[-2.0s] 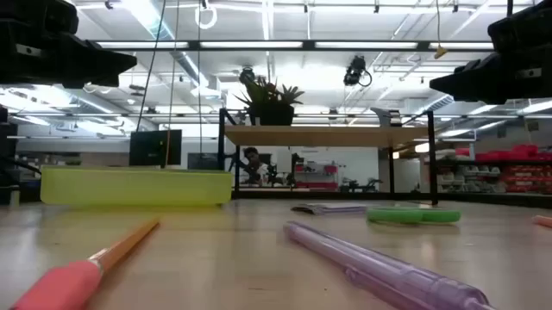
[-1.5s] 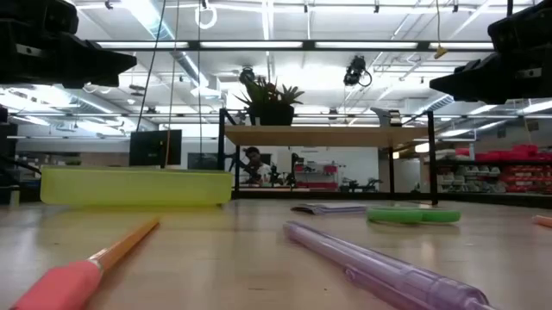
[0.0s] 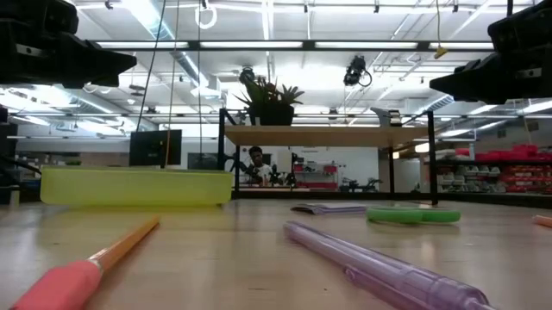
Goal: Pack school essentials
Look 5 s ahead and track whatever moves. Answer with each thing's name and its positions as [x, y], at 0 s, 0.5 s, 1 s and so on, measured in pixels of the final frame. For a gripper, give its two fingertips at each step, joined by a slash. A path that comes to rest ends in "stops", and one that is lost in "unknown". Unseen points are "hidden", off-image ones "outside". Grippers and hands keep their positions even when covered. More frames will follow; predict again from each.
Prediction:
robot's left gripper: [134, 62]/[132, 62] [134, 62]/[133, 62] [134, 63]/[132, 62] [135, 63]/[132, 62] [135, 62]/[132, 62] [137, 48]/[135, 46] [136, 50]/[135, 47] [136, 51]/[135, 47] [138, 55]/[134, 43] [137, 40]/[130, 22] [134, 19]/[126, 2]
robot's right gripper: [429, 88]/[429, 88] [429, 88]/[429, 88] [428, 89]/[427, 89] [425, 88]/[425, 89] [425, 87]/[425, 88] [424, 102]/[424, 103] [403, 100]/[404, 100] [357, 115]/[357, 116] [350, 115]/[360, 126] [351, 155]/[370, 163] [349, 154]/[374, 162]

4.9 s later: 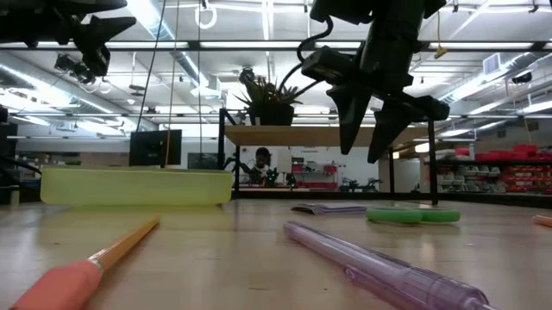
robot's right gripper: [346, 155]/[370, 164] [336, 147]/[361, 153] [344, 169]/[372, 171] [364, 194]/[399, 194] [360, 194]/[396, 197] [365, 189]/[400, 192] [363, 193]/[396, 195] [367, 208]/[401, 211] [371, 223]/[406, 224] [378, 228]/[413, 229] [387, 229]/[411, 229]

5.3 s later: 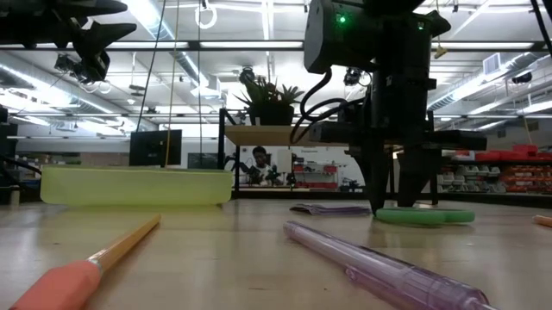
green-handled scissors: [422, 215] [426, 216] [434, 216] [430, 193] [425, 169] [400, 142] [333, 127] [269, 119] [239, 107] [222, 100] [207, 89]
purple notepad: [329, 208] [329, 208] [329, 208] [322, 203] [315, 198] [314, 204] [314, 208] stops
robot's left gripper: [135, 26]/[126, 8] [135, 27]/[126, 8] [135, 25]/[126, 5] [135, 25]/[125, 5] [135, 25]/[125, 4] [135, 25]/[125, 4] [135, 25]/[125, 4] outside [112, 5]/outside [95, 22]/[79, 2] [65, 20]/outside
robot's right gripper: [388, 229]/[410, 229] [382, 220]/[404, 220] [387, 217]/[408, 215] [364, 193]/[385, 193] [370, 175]/[392, 177] [345, 147]/[366, 150] [294, 135]/[313, 142] [232, 106]/[247, 118] [212, 92]/[224, 103] [200, 73]/[211, 83] [194, 49]/[203, 60]

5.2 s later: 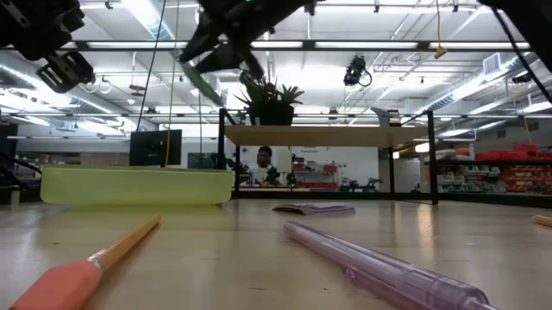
green-handled scissors: [201, 84] [176, 122] [175, 156] [173, 172] [176, 191] [179, 203] stops
robot's left gripper: [56, 14]/outside outside outside outside outside outside [36, 12]/outside [81, 49]/[62, 25] [104, 74]/[89, 52] [103, 77]/[88, 55] [103, 78]/[88, 57]
robot's right gripper: [180, 60]/[190, 70] [145, 96]/[156, 104] [146, 134]/[152, 137] [161, 173]/[163, 172] [162, 174]/[163, 173] [165, 176]/[166, 174] [163, 139]/[167, 141] [194, 122]/[205, 130] [221, 130]/[235, 139] [235, 121]/[245, 131] [248, 132]/[256, 143]

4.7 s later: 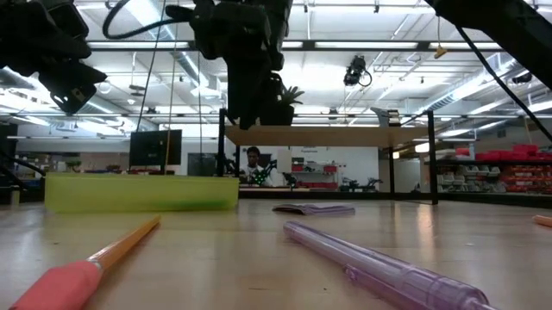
yellow and green crayon box: hidden hidden hidden hidden hidden hidden hidden hidden hidden [549, 204] [545, 192]
robot's left gripper: [103, 79]/[88, 57] [103, 78]/[88, 57] [107, 70]/[91, 51] [135, 85]/[134, 74] [138, 90]/[139, 77] stops
robot's right gripper: [234, 117]/[244, 129] [260, 140]/[264, 152] [310, 72]/[314, 94] [426, 127]/[441, 143] [492, 150]/[541, 160] outside outside outside outside outside outside

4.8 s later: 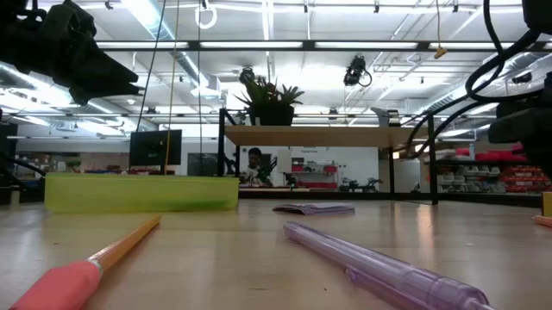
yellow and green crayon box: [548, 204] [542, 175] [460, 156] [310, 127] [220, 122] [191, 122] [177, 142] [189, 155] [190, 161] [184, 176] [178, 192]
robot's left gripper: [138, 89]/[137, 78] [138, 89]/[137, 79] [138, 89]/[137, 78] [137, 89]/[137, 75] [127, 77]/[120, 55] [78, 58]/[66, 27] [62, 47]/[52, 18] stops
robot's right gripper: outside outside [425, 148]/[476, 176] [276, 118]/[313, 153] [186, 105]/[220, 134] [170, 109]/[196, 130] [158, 139]/[170, 143] [176, 153]/[180, 151] stops

